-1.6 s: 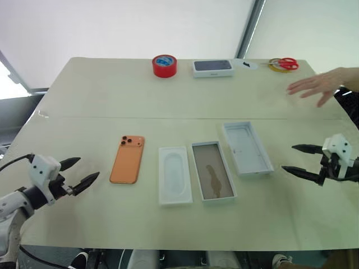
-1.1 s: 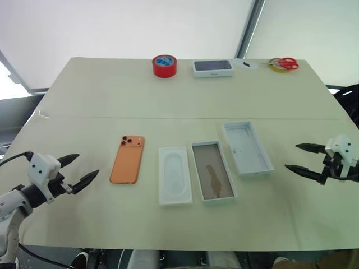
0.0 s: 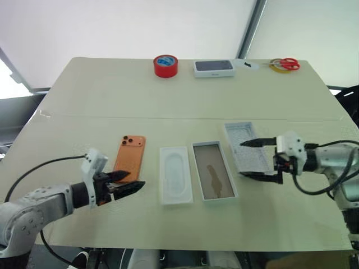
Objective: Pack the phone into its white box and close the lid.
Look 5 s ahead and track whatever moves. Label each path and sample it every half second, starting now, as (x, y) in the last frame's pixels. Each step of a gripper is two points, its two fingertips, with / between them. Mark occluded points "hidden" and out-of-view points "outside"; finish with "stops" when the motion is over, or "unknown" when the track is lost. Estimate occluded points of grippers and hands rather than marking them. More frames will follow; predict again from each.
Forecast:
white tray insert: (175, 175) (177, 175) (180, 175) (182, 176) (177, 165) (174, 142) (181, 136) (191, 140) (201, 150) stops
white box base with brown interior: (213, 171) (215, 172) (217, 172) (217, 173) (216, 171) (214, 166) (201, 152) stops
left gripper: (131, 173)/(145, 182) (149, 174)/(158, 181) (167, 176)/(171, 179) (171, 180)/(173, 181) (166, 170)/(167, 171) (163, 149)/(165, 150) (170, 143)/(172, 144) (180, 145)/(182, 146) (190, 149)/(192, 150) (151, 133)/(162, 140) (137, 137)/(146, 146)
right gripper: (240, 145)/(239, 173) (233, 143)/(233, 172) (227, 142)/(227, 171) (222, 150)/(223, 180) (217, 170)/(219, 194) (214, 191)/(214, 195) (196, 173)/(196, 178) (217, 155)/(216, 168) (220, 145)/(218, 156) (200, 139)/(200, 141) (197, 145)/(197, 146)

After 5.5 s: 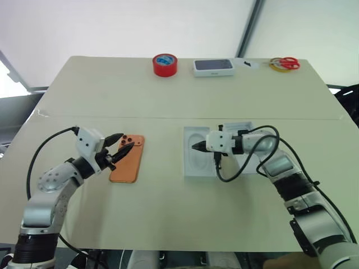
orange phone: (127, 159) (123, 160) (124, 159) (126, 157) (127, 154) (125, 154) (129, 152) (135, 148) (137, 142) (139, 137) (155, 122)
white tray insert: (199, 151) (195, 151) (195, 151) (197, 151) (196, 151) (196, 151) (196, 151) (194, 151) (195, 150) (196, 150) (184, 145)
white box base with brown interior: (199, 152) (195, 152) (195, 152) (197, 152) (196, 152) (196, 152) (196, 152) (194, 152) (195, 152) (196, 151) (184, 146)
left gripper: (124, 134)/(135, 142) (101, 151)/(108, 153) (115, 156)/(120, 157) (124, 157)/(127, 157) (127, 156)/(130, 156) (126, 157)/(128, 156) (129, 154)/(132, 153) (136, 150)/(138, 149) (137, 145)/(140, 145) (139, 141)/(141, 140) (155, 126)/(158, 126)
right gripper: (192, 146)/(192, 147) (152, 141)/(152, 144) (139, 153)/(138, 163) (139, 154)/(138, 164) (139, 154)/(138, 164) (141, 149)/(140, 161) (162, 150)/(163, 167) (189, 164)/(192, 182) (191, 168)/(192, 179) (192, 173)/(192, 175) (181, 162)/(181, 169)

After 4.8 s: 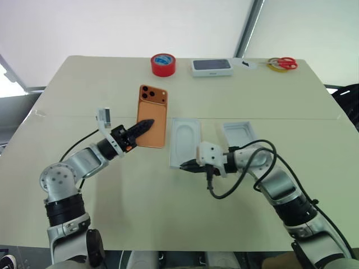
orange phone: (151, 117) (160, 131) (168, 142) (173, 145) (177, 148) (186, 151) (198, 153) (210, 155) (209, 155) (207, 155) (204, 154)
white tray insert: (186, 143) (182, 147) (178, 149) (178, 149) (178, 149) (186, 151) (198, 153) (211, 155) (209, 155) (207, 155) (205, 154)
white box base with brown interior: (186, 145) (182, 149) (178, 151) (178, 151) (178, 151) (186, 152) (198, 155) (211, 157) (209, 156) (207, 156) (205, 156)
white box lid with orange phone picture: (246, 149) (247, 149) (248, 149) (248, 149) (248, 149) (250, 149) (254, 149) (257, 150) (255, 149) (252, 148) (250, 147)
left gripper: (152, 120)/(154, 120) (160, 134)/(163, 134) (166, 144)/(169, 143) (166, 143)/(168, 143) (165, 143)/(168, 143) (167, 146)/(170, 147) (180, 150)/(182, 151) (193, 154)/(195, 156) (175, 145)/(185, 154) (150, 142)/(161, 162) (141, 147)/(151, 173)
right gripper: (180, 165)/(179, 168) (183, 158)/(183, 171) (198, 150)/(196, 165) (198, 147)/(196, 162) (198, 145)/(196, 159) (205, 146)/(204, 157) (216, 151)/(215, 157) (226, 155)/(226, 157) (237, 132)/(230, 148) (243, 149)/(233, 156) (234, 157)/(228, 160)

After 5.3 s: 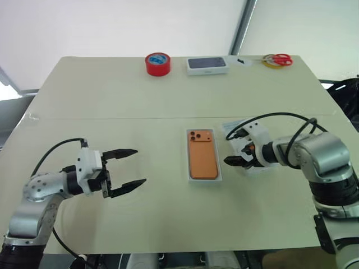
white box lid with orange phone picture: (248, 146) (241, 138) (212, 112) (176, 138) (179, 144) (185, 150) (195, 153) (202, 155) (205, 153) (208, 152) (210, 154)
left gripper: (138, 151)/(147, 179) (139, 152)/(147, 175) (145, 142)/(147, 145) (156, 135)/(157, 137) (165, 141)/(166, 143) (177, 145)/(178, 147) (173, 152)/(175, 154) (176, 153)/(177, 154) (185, 145)/(186, 147) (189, 138)/(190, 139) (193, 129)/(194, 130)
right gripper: (227, 159)/(223, 161) (228, 145)/(228, 149) (203, 118)/(202, 120) (173, 141)/(172, 143) (175, 143)/(174, 145) (183, 143)/(181, 145) (209, 139)/(207, 140) (222, 138)/(221, 140) (220, 142)/(220, 144) (222, 141)/(221, 143) (221, 139)/(220, 141)

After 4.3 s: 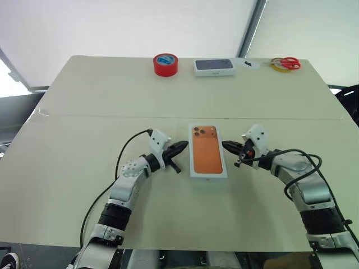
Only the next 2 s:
left gripper: (187, 141)/(188, 143) (191, 132)/(192, 134) (195, 123)/(196, 125) (189, 123)/(194, 129) (159, 122)/(174, 134)
right gripper: (222, 142)/(222, 144) (221, 140)/(221, 142) (220, 138)/(220, 139) (220, 146)/(216, 154) (224, 132)/(215, 150)

